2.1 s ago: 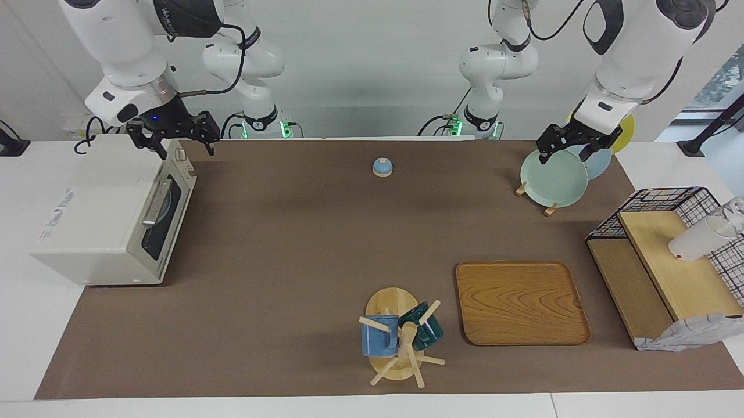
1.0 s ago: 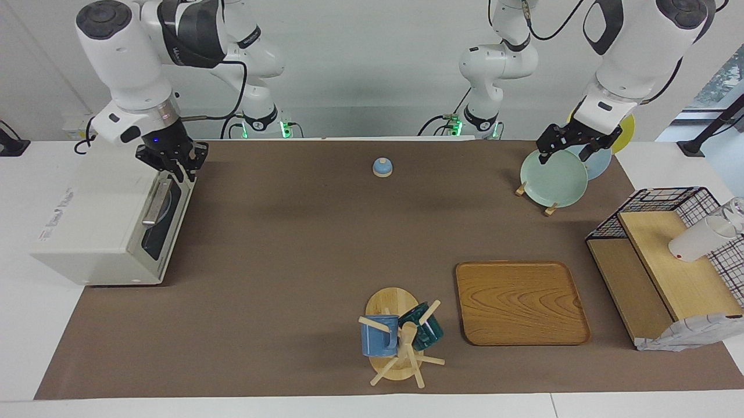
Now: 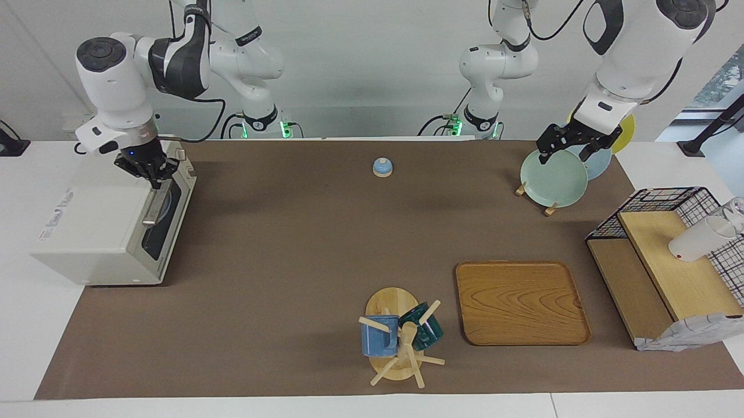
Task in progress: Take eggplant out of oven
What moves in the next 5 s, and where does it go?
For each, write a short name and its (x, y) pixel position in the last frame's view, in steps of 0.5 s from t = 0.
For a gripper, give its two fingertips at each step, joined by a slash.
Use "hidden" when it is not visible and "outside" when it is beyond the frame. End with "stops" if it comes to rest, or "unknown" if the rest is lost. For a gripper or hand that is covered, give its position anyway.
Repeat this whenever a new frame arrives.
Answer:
toaster oven door: (165, 219) (166, 220) (181, 225) (192, 232) (200, 234) stops
dark purple eggplant: hidden hidden (152, 207) (160, 208) (170, 210) stops
robot's left gripper: (545, 161)/(582, 158) (545, 161)/(582, 158) (545, 161)/(582, 158) (545, 161)/(582, 158) (548, 163)/(579, 160) (562, 165)/(562, 164) (555, 166)/(572, 164) (548, 163)/(585, 160) (543, 166)/(578, 164) (522, 177)/(553, 177) (517, 176)/(549, 176)
robot's right gripper: (158, 190)/(159, 190) (163, 194)/(164, 194) (203, 208)/(204, 208) (224, 228)/(224, 228) (232, 237)/(233, 237) (237, 242)/(237, 242) (243, 231)/(250, 231) (192, 203)/(210, 206) (197, 208)/(213, 210) (192, 209)/(207, 210) (197, 213)/(207, 214)

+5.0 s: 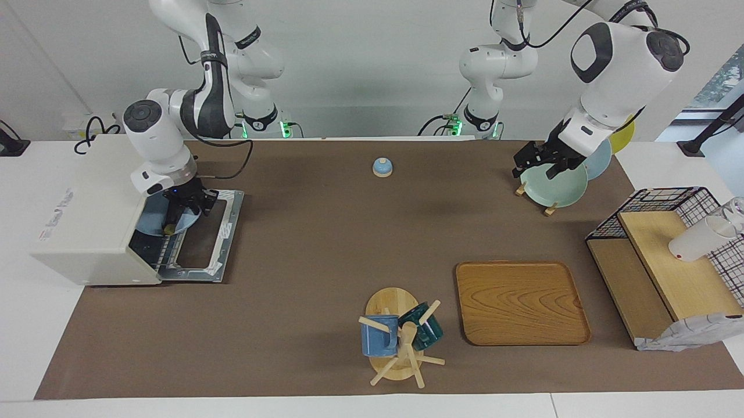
light blue plate: (167, 209) (167, 210) (227, 206) (297, 195) (369, 212) (374, 219) stops
dark purple eggplant: (174, 212) (177, 215) (226, 204) (297, 194) (367, 208) (371, 214) (377, 219) stops
robot's left gripper: (517, 176)/(549, 176) (517, 175)/(548, 176) (518, 176)/(549, 176) (525, 179)/(557, 179) (537, 179)/(567, 178) (538, 180)/(568, 179) (535, 181)/(566, 180) (477, 182)/(511, 186) (383, 193)/(415, 198) (366, 208)/(396, 212) (367, 212)/(396, 216)
robot's right gripper: (197, 213)/(207, 214) (205, 212)/(206, 212) (260, 202)/(261, 202) (330, 194)/(331, 194) (397, 211)/(397, 211) (404, 221)/(406, 221) (397, 215)/(407, 217) (310, 235)/(310, 235) (261, 242)/(261, 242) (241, 243)/(241, 243) (231, 241)/(232, 241)

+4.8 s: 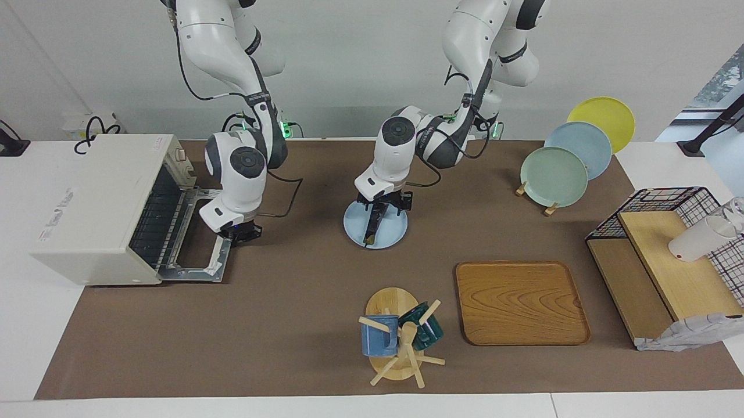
toaster oven door: (202, 236) (195, 233) (166, 221) stops
dark purple eggplant: (378, 219) (378, 220) (387, 224) (421, 236) (498, 269) (533, 294) (526, 306) (525, 307) (523, 303) stops
robot's left gripper: (367, 211)/(396, 216) (368, 214)/(395, 217) (375, 217)/(387, 218) (417, 227)/(431, 227) (505, 255)/(519, 255) (526, 285)/(539, 285) (515, 293)/(528, 293) (511, 292)/(543, 291) (546, 259)/(582, 257) (555, 181)/(593, 179) (545, 165)/(582, 162)
robot's right gripper: (233, 245)/(234, 245) (217, 229)/(218, 229) (162, 204)/(165, 204) (178, 171)/(186, 171) (196, 164)/(210, 163) (188, 158)/(229, 155) (182, 160)/(225, 157) stops

